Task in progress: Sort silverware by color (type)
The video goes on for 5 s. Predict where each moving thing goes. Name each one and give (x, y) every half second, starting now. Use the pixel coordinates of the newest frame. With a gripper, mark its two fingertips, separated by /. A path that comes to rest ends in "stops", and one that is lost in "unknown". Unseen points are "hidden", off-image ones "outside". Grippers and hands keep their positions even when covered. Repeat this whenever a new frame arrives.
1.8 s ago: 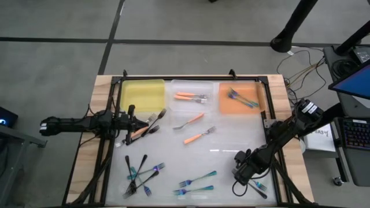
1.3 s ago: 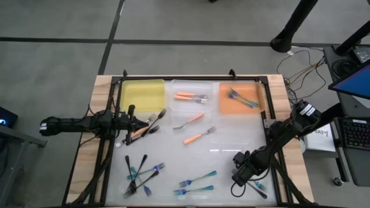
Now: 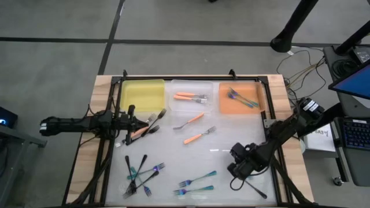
iridescent blue fork: (242, 168) (239, 145) (238, 112) (238, 105) (238, 102) (235, 104) stops
robot's right gripper: (238, 162)/(238, 162) (234, 141)/(234, 141) (234, 108)/(234, 108) (235, 94)/(235, 93) (233, 96)/(234, 96) (222, 107)/(223, 104) (206, 139)/(205, 136) (197, 140)/(196, 137) (197, 140)/(196, 138) (197, 138)/(197, 135) (197, 136)/(197, 135)

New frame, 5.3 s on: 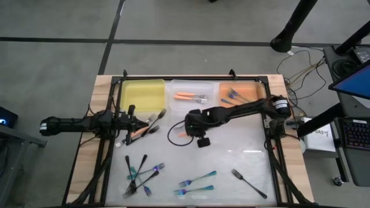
orange-handled fork: (195, 132) (191, 101) (190, 103) stops
orange-handled fork: (189, 122) (189, 122) (189, 122) (189, 122) (189, 122) (189, 122) (189, 121) (190, 117) (190, 102) (193, 101) (195, 101)
robot's right gripper: (193, 132)/(192, 131) (187, 100)/(187, 99) (189, 98)/(189, 95) (187, 108)/(188, 105) (189, 123)/(188, 120) (189, 125)/(188, 122) (189, 124)/(189, 121) (189, 123)/(189, 122) (187, 106)/(187, 105) (192, 94)/(193, 93) (192, 94)/(193, 93)

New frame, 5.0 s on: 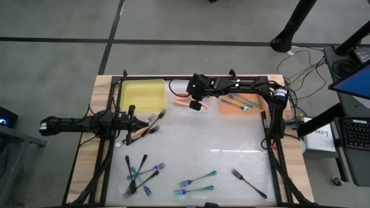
robot's right gripper: (192, 94)/(193, 93) (205, 111)/(206, 110) (213, 130)/(213, 129) (228, 154)/(229, 152) (233, 170)/(233, 169) (242, 184)/(243, 182) (247, 185)/(247, 183) (246, 186)/(248, 182) (247, 184)/(249, 180) (246, 184)/(248, 179) (249, 177)/(249, 177)

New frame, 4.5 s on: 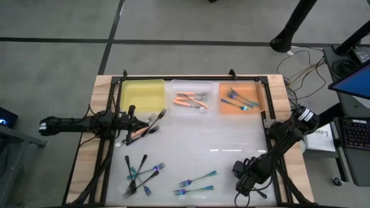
black fork: (249, 184) (244, 179) (240, 174) (232, 168) (223, 161) (218, 159) (217, 158) (215, 155) (205, 140) (198, 116) (195, 99)
robot's left gripper: (149, 125)/(149, 125) (149, 125)/(149, 125) (149, 125)/(149, 125) (149, 125)/(149, 125) (149, 124)/(149, 124) (139, 112)/(139, 112) (135, 110)/(135, 110) (136, 108)/(136, 108) (147, 109)/(147, 109) (153, 101)/(153, 101) (166, 98)/(168, 100)
robot's right gripper: (246, 184)/(248, 179) (249, 177)/(249, 177) (240, 172)/(240, 172) (223, 159)/(223, 159) (213, 155)/(213, 155) (209, 157)/(209, 157) (208, 156)/(208, 156) (208, 156)/(208, 156) (196, 137)/(196, 137) (183, 111)/(183, 111) (186, 91)/(186, 91)

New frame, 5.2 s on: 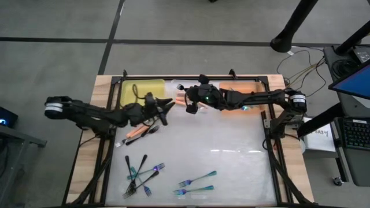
black fork: (195, 94) (195, 99) (193, 101) (190, 103) (189, 104) (190, 103) (190, 103) (190, 103) (190, 103) (188, 104) (181, 104)
robot's right gripper: (185, 89)/(185, 89) (185, 93)/(185, 93) (182, 94)/(182, 94) (180, 97)/(180, 97) (180, 99)/(180, 99) (181, 96)/(181, 96) (181, 97)/(181, 97) (180, 98)/(180, 98) (180, 98)/(180, 98) (180, 99)/(180, 98) (181, 99)/(182, 95)

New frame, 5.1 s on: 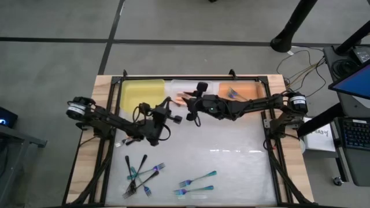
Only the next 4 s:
black fork: (180, 105) (167, 101) (158, 95) (161, 90) (163, 85) (154, 79) (146, 88) (140, 95) (142, 99)
robot's left gripper: (168, 97)/(168, 97) (163, 90)/(163, 90) (156, 78)/(156, 78) (150, 66)/(150, 66) (168, 70)/(168, 70) (161, 62)/(161, 62) (148, 82)/(148, 82) (145, 89)/(145, 89) (149, 93)/(150, 96)
robot's right gripper: (183, 96)/(184, 92) (189, 90)/(191, 86) (189, 89)/(191, 85) stops

